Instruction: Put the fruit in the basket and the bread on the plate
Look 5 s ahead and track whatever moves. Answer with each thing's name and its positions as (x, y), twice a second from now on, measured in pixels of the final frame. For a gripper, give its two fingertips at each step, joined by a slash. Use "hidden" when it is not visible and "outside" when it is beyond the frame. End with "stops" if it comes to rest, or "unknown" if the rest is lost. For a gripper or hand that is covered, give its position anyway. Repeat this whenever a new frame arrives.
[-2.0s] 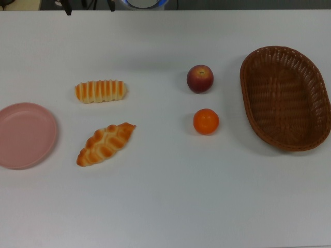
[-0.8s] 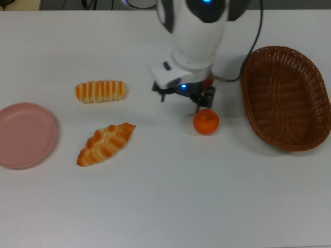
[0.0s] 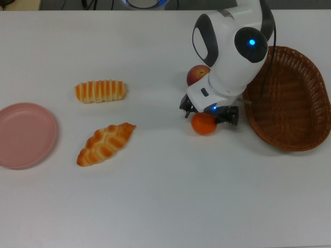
orange: (204, 122) (201, 119) (202, 119) (199, 117) (203, 104) (251, 84) (263, 88) (269, 97) (261, 97) stops
gripper: (188, 116)/(216, 125) (191, 120)/(220, 129) (187, 119)/(215, 128) (185, 118)/(209, 126) (189, 106)/(214, 114) (241, 84)/(267, 88) (247, 83)/(276, 86) (234, 86)/(265, 96) (132, 100)/(156, 123) (90, 113)/(108, 138) (98, 131)/(117, 153)

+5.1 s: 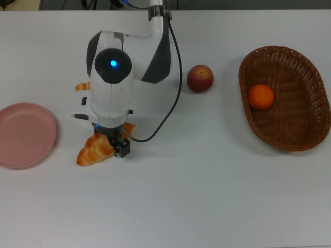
golden croissant-shaped bread: (104, 144) (93, 150) (46, 133) (20, 126) (28, 129) stops
gripper: (98, 133)/(117, 155) (93, 140)/(109, 158) (45, 128)/(49, 135) (20, 121)/(23, 126) (20, 117)/(32, 135) (19, 112)/(39, 132) (93, 90)/(124, 100) (147, 89)/(178, 92) (177, 77)/(206, 80) (190, 74)/(217, 76) (188, 77)/(214, 80)

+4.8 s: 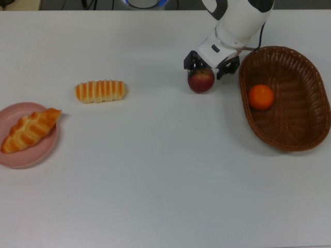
red apple: (201, 79) (193, 82) (210, 72) (235, 67) (269, 75) (289, 90) (286, 90) (284, 81) stops
ridged bread roll: (101, 91) (101, 91) (101, 91) (101, 91) (101, 91) (101, 91) (101, 91) (101, 91) (101, 91) (101, 92) (75, 91)
gripper: (190, 75)/(217, 77) (181, 82)/(206, 85) (183, 74)/(210, 79) (224, 65)/(252, 68) (253, 63)/(279, 65) (255, 63)/(283, 66) (166, 76)/(195, 93) (113, 81)/(132, 103) (97, 75)/(108, 99) (97, 82)/(108, 105) (77, 90)/(83, 102)

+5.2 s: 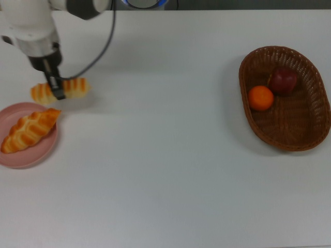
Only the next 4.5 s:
ridged bread roll: (60, 90) (21, 99) (20, 117) stops
gripper: (58, 89)/(61, 99) (14, 102)/(13, 109) (21, 114)/(21, 127) (11, 103)/(13, 128) (36, 101)/(45, 125) (107, 79)/(135, 93) (115, 74)/(148, 78) (96, 54)/(132, 58) (85, 44)/(122, 49) unknown

